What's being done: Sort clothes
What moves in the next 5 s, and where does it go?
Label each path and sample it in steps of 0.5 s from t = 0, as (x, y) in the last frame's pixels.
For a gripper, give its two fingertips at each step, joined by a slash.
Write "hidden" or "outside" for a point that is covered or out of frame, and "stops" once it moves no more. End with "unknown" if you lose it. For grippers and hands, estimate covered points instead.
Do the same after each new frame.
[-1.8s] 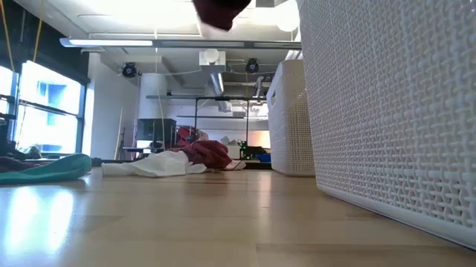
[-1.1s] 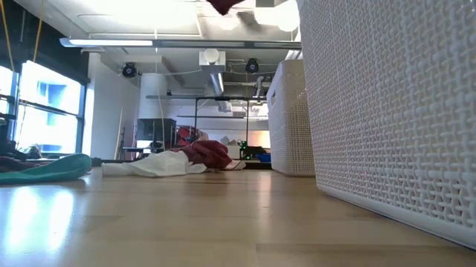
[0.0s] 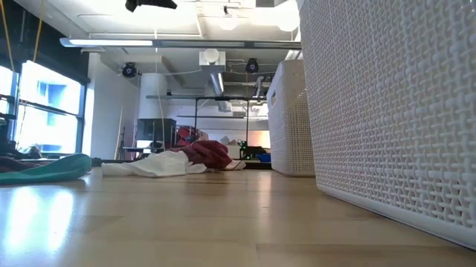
red sock with white label: (31, 166) (31, 166) (31, 166) (31, 166) (32, 166) (56, 151) (149, 84) (204, 21) (213, 24) hidden hidden
robot's left gripper: (177, 7)/outside (177, 14)/(181, 4) (171, 54)/(179, 45) (77, 126)/(81, 126) (70, 168)/(74, 171) (77, 154)/(77, 154) (161, 62)/(161, 62) outside outside outside outside
robot's right gripper: (375, 36)/(375, 36) (380, 90)/(390, 88) (311, 51)/(323, 58) (269, 9)/(279, 22) outside/(276, 13) outside/(275, 9) outside/(276, 10) outside/(245, 0) (206, 12)/(215, 25) outside (356, 32)/(357, 32)

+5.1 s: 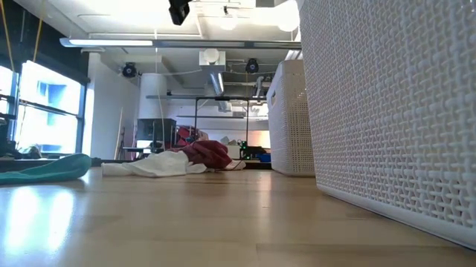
maroon garment with tag: (202, 155) (202, 155) (202, 155) (205, 131) (211, 92) (216, 53) (219, 33) (222, 27) (237, 29) (254, 35) (272, 40)
robot's left gripper: outside (212, 32)/(216, 17) (179, 140)/(188, 137) (180, 165)/(180, 164) (198, 62)/(198, 62) outside outside outside outside outside outside
robot's right gripper: (374, 44)/(374, 44) (389, 64)/(405, 62) (299, 11)/(310, 22) (288, 18)/(300, 29) (287, 15)/(298, 26) outside outside outside/(247, 1) outside outside outside

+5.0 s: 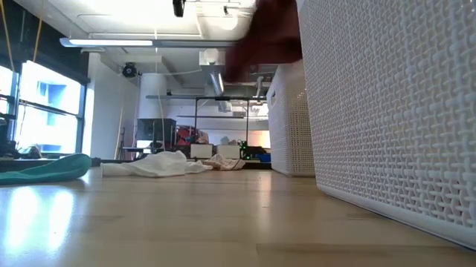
robot's left gripper: outside outside outside (209, 22)/(211, 12) (203, 123)/(209, 120) (204, 159)/(214, 156) (211, 166)/(216, 165) (203, 151)/(203, 151) (210, 98)/(210, 98) (204, 150)/(214, 147) (211, 166)/(220, 163)
robot's right gripper: outside (370, 47)/(370, 47) (362, 104)/(363, 104) (361, 92)/(375, 92) (307, 11)/(318, 23) (297, 3)/(308, 17) (297, 3)/(308, 17) (297, 4)/(308, 18) stops

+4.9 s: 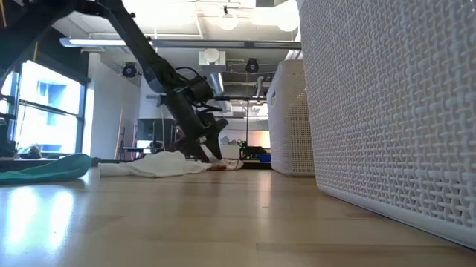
beige patterned sock: (222, 164) (219, 164) (242, 73) (229, 35) (218, 5) hidden hidden hidden hidden hidden hidden
white sock: (155, 165) (155, 165) (155, 165) (155, 165) (155, 165) (155, 165) (155, 165) (155, 165) (153, 166) (151, 166) (157, 143)
robot's left gripper: (209, 163)/(220, 159) (210, 164)/(211, 164) (230, 62)/(230, 62) outside outside outside outside (189, 83)/(190, 73) (162, 133)/(167, 127) (139, 168)/(142, 167) (145, 134)/(145, 134)
robot's right gripper: (299, 6)/(311, 20) (299, 6)/(310, 20) (295, 7)/(305, 20) outside outside outside outside outside outside outside outside

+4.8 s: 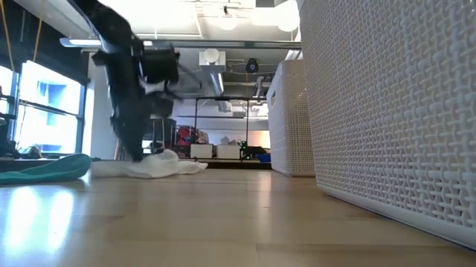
white sock: (150, 166) (168, 109) (187, 52) (208, 21) (184, 15) (191, 3) hidden hidden hidden hidden hidden
robot's left gripper: (135, 165)/(135, 165) (171, 62)/(171, 62) outside outside outside outside outside outside outside outside outside

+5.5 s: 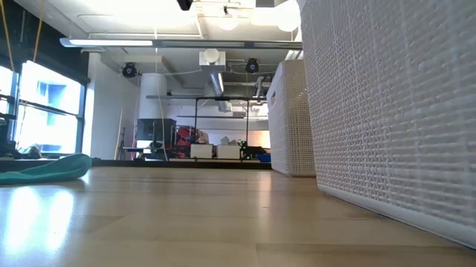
teal sock with tag: (47, 171) (47, 171) (47, 171) (57, 166) (164, 73) (228, 15) (226, 6) (235, 1) (213, 21) (247, 142) (255, 171)
robot's left gripper: outside (159, 16)/outside (59, 139)/(63, 131) (80, 174)/(79, 174) (189, 63)/(189, 63) outside outside outside outside outside outside
robot's right gripper: outside outside outside outside outside outside outside outside outside (231, 4)/(242, 21) (209, 102)/(220, 113)

